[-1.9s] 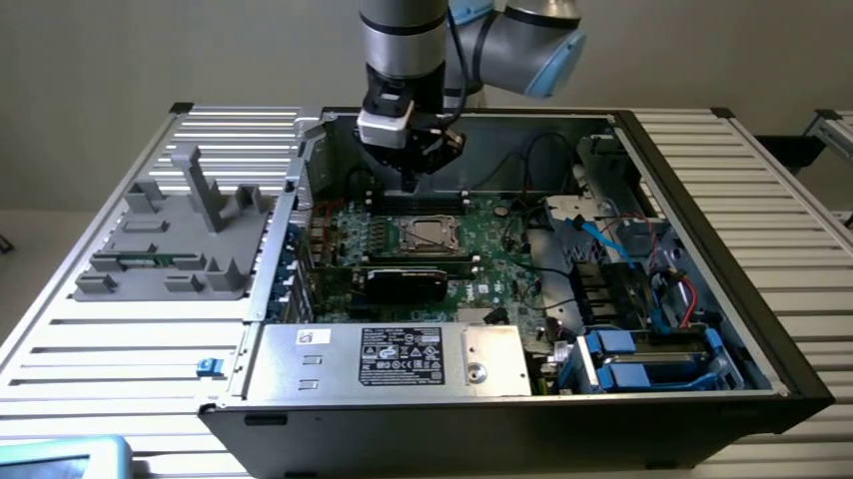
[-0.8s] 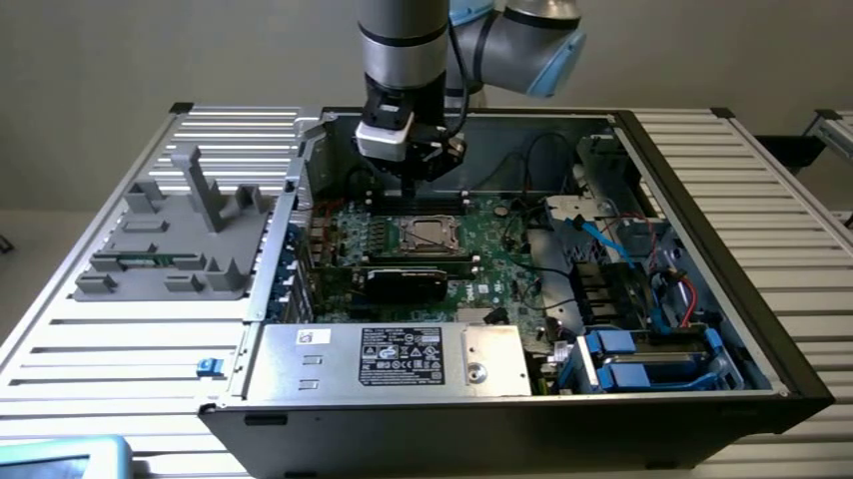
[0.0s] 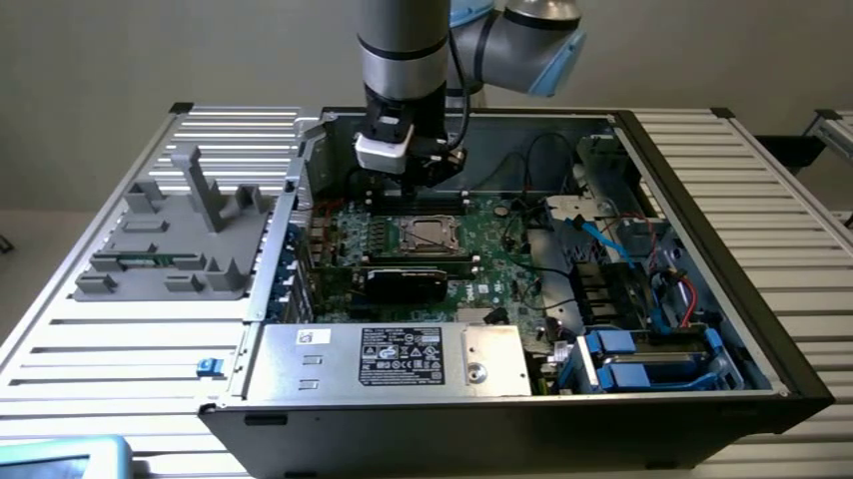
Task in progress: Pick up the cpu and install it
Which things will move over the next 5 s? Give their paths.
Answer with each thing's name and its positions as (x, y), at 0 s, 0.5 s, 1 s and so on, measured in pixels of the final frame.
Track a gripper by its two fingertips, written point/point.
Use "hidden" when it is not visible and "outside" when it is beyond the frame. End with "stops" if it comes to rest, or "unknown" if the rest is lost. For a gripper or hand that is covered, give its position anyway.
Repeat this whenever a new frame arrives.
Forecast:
gripper: (409, 199)/(411, 199) (409, 203)/(411, 203) (409, 207)/(410, 208) (408, 208)/(409, 208) (408, 209)/(409, 209) (408, 213)/(409, 213) (408, 218)/(409, 219) (408, 222)/(409, 222) (407, 225)/(408, 226) stops

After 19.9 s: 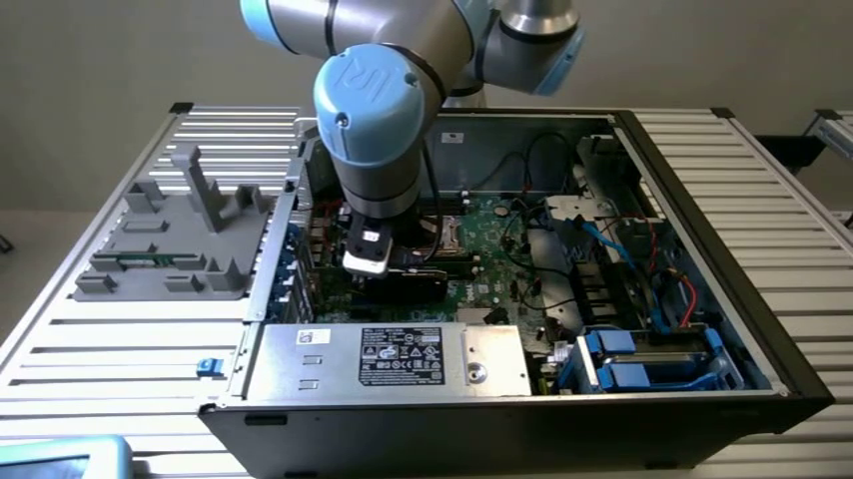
gripper: (392, 247)/(393, 247) (392, 247)/(393, 247) (392, 247)/(393, 247) (392, 248)/(393, 248) (392, 248)/(393, 248) (392, 248)/(393, 248) (392, 246)/(393, 246) (391, 241)/(392, 241) (391, 234)/(392, 235) (391, 225)/(392, 225) (391, 213)/(392, 213)

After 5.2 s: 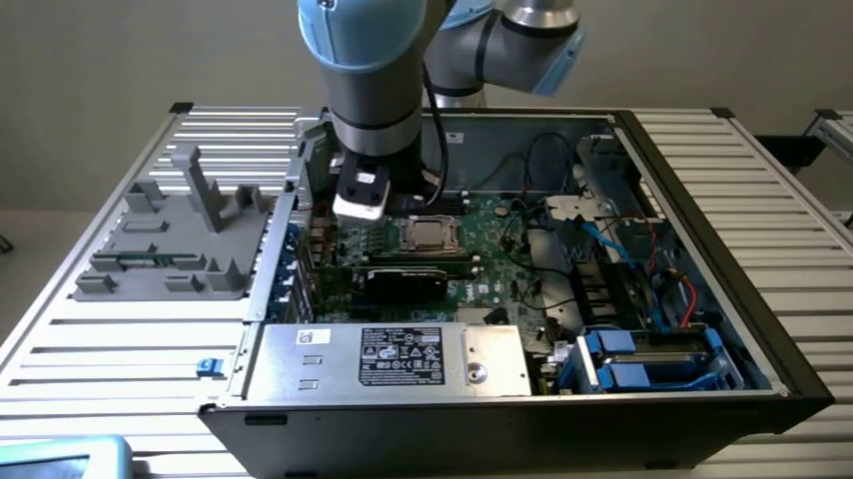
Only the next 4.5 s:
gripper: (391, 208)/(392, 209) (397, 203)/(398, 203) (407, 201)/(408, 201) (413, 201)/(414, 201) (412, 205)/(414, 205) (413, 207)/(414, 207) (413, 209)/(414, 209) (413, 206)/(414, 206) (414, 204)/(415, 204) (418, 199)/(419, 199)

